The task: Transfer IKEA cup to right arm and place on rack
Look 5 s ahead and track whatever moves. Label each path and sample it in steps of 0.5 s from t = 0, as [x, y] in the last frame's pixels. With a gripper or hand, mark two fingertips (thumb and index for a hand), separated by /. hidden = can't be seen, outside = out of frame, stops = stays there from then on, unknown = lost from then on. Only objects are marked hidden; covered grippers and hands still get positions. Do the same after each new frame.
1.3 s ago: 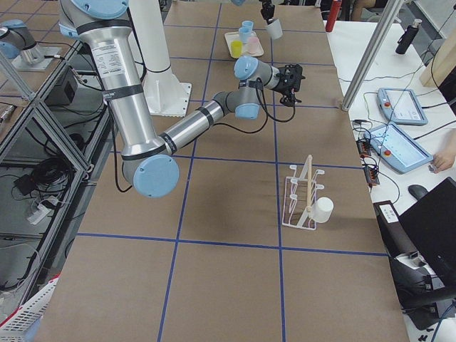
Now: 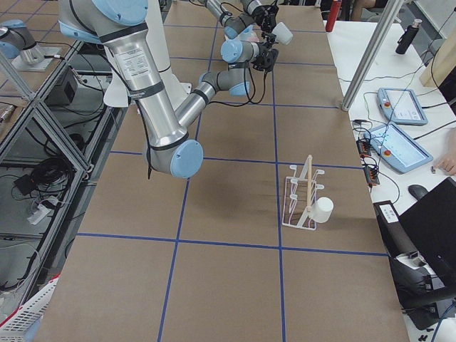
grey cup: [282, 33] [279, 38] [275, 42] [272, 46] [272, 47] [274, 48] [282, 53] [297, 64] [310, 77] [322, 92] [333, 108]
human hand: [434, 166]/[443, 173] [432, 165]/[440, 172] [431, 164]/[436, 171] [430, 163]/[433, 171] [433, 165]/[437, 174] [443, 169]/[448, 178] [448, 171]/[453, 180] stops
robot's left gripper: [278, 39]/[278, 39] [271, 46]/[272, 45] [265, 48]/[265, 47] [264, 52]/[264, 51] [264, 53]/[264, 52] [263, 54]/[265, 50] [260, 58]/[265, 41] [268, 49]/[273, 33] [275, 33]/[280, 21] [275, 20]/[279, 19] [267, 14]/[268, 19]
robot's right gripper: [276, 43]/[269, 63] [277, 41]/[270, 60] [279, 40]/[271, 58] [278, 40]/[270, 58] [277, 40]/[268, 59] [277, 43]/[271, 57] [286, 45]/[281, 60] [302, 56]/[297, 71] [317, 70]/[314, 85] [331, 82]/[328, 97] [342, 104]/[340, 116]

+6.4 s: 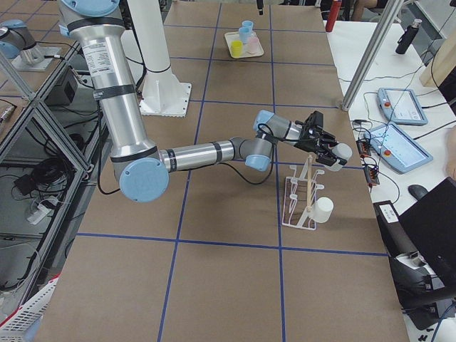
grey cup: [339, 157] [334, 163] [330, 169] [331, 173] [333, 178] [333, 181] [333, 182] [331, 182] [328, 181] [327, 182] [326, 184]
robot's right gripper: [345, 151]/[346, 163] [341, 160]/[341, 173] [336, 162]/[336, 175] [337, 166]/[337, 179] [340, 172]/[339, 185] [341, 174]/[341, 187] [339, 175]/[339, 188] [338, 176]/[338, 188] [335, 174]/[334, 186] [332, 177]/[332, 190] [332, 180]/[331, 192]

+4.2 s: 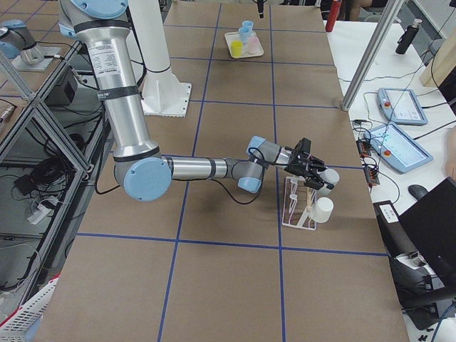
grey cup: [327, 181] [326, 183] [325, 185] [324, 188] [320, 193] stops
robot's left gripper: [263, 11]/[262, 18] [263, 11]/[262, 18] [263, 11]/[263, 18] [263, 11]/[263, 18] [263, 11]/[262, 18] [263, 11]/[262, 18] [261, 8]/[259, 15] [255, 7]/[254, 13] [254, 6]/[252, 12] [251, 6]/[251, 11] [248, 6]/[249, 11]
robot's right gripper: [333, 175]/[333, 187] [332, 179]/[331, 191] [332, 180]/[331, 192] [331, 178]/[330, 192] [333, 174]/[332, 191] [342, 152]/[342, 169] [341, 118]/[341, 135] [328, 101]/[327, 121] [316, 91]/[314, 112] [312, 90]/[310, 111] [310, 91]/[308, 112]

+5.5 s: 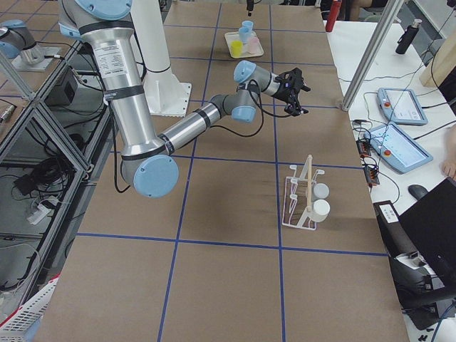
light blue cup: [247, 28] [247, 28] [247, 28] [247, 28] [247, 28] [249, 26] [258, 16] [271, 8] [284, 7] [284, 16] [284, 25]
robot's left gripper: [249, 11]/[250, 16] [249, 15]/[250, 21] [248, 18]/[249, 24] [248, 21]/[248, 25] [248, 24]/[248, 26] [248, 23]/[248, 24] [253, 15]/[253, 15] [271, 2]/[271, 2] [283, 5]/[283, 5] [282, 21]/[283, 21] [280, 27]/[281, 26]
robot's right gripper: [309, 92]/[307, 112] [309, 91]/[307, 112] [308, 92]/[306, 112] [306, 92]/[305, 112] [306, 91]/[304, 111] [305, 91]/[303, 111] [304, 91]/[303, 111] [299, 87]/[297, 107] [288, 82]/[284, 101] [279, 66]/[272, 85] [272, 53]/[264, 72]

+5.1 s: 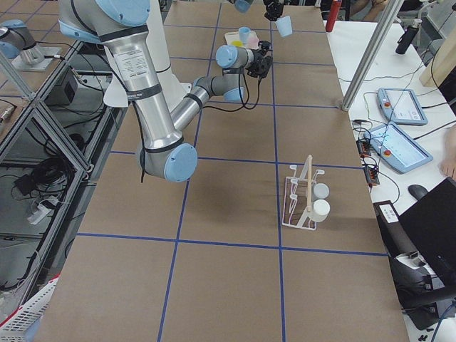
light blue cup: [284, 26] [276, 27] [269, 28] [264, 31] [261, 35] [257, 38] [257, 40] [257, 40] [258, 42] [260, 44] [263, 43]
human hand: [440, 167]/[447, 176] [440, 167]/[447, 176] [440, 167]/[447, 176] [440, 167]/[446, 176] [439, 167]/[446, 175] [439, 166]/[445, 175] [439, 163]/[445, 171] [440, 158]/[446, 167] stops
robot's left gripper: [280, 28]/[280, 28] [274, 31]/[274, 31] [264, 34]/[264, 33] [255, 39]/[255, 38] [250, 43]/[251, 43] [251, 46]/[251, 45] [251, 47]/[252, 46] [252, 47]/[253, 47] [254, 48]/[254, 48] [254, 51]/[254, 50] [251, 52]/[255, 46]
robot's right gripper: [271, 51]/[263, 70] [269, 40]/[261, 59] [268, 32]/[261, 51] [268, 32]/[261, 51] [269, 34]/[261, 52] [269, 35]/[261, 53] stops

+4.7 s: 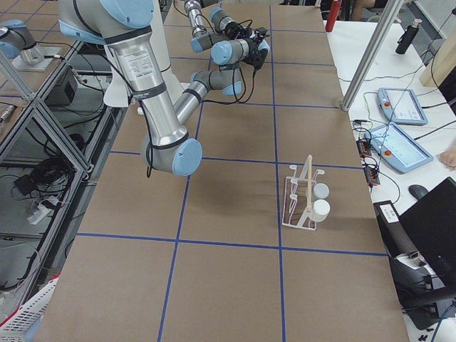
light blue cup: [260, 44] [264, 43] [268, 41] [292, 59] [314, 77] [324, 96] [334, 116] [339, 134] [334, 144] [331, 150] [328, 156]
robot's left gripper: [254, 51]/[254, 50] [250, 53]/[255, 43] [246, 53]/[255, 36] [247, 54]/[255, 36] [252, 52]/[257, 37] [258, 43]/[263, 34] [261, 37]/[266, 34] [261, 27]/[267, 30] [262, 19]/[267, 23] stops
robot's right gripper: [268, 36]/[260, 54] [269, 38]/[264, 51] [276, 37]/[270, 51] [300, 51]/[295, 66] [321, 70]/[318, 85] [336, 86]/[333, 101] [349, 110]/[346, 123] [348, 124]/[345, 135] [344, 133]/[340, 144] [341, 140]/[338, 151] [339, 147]/[335, 157]

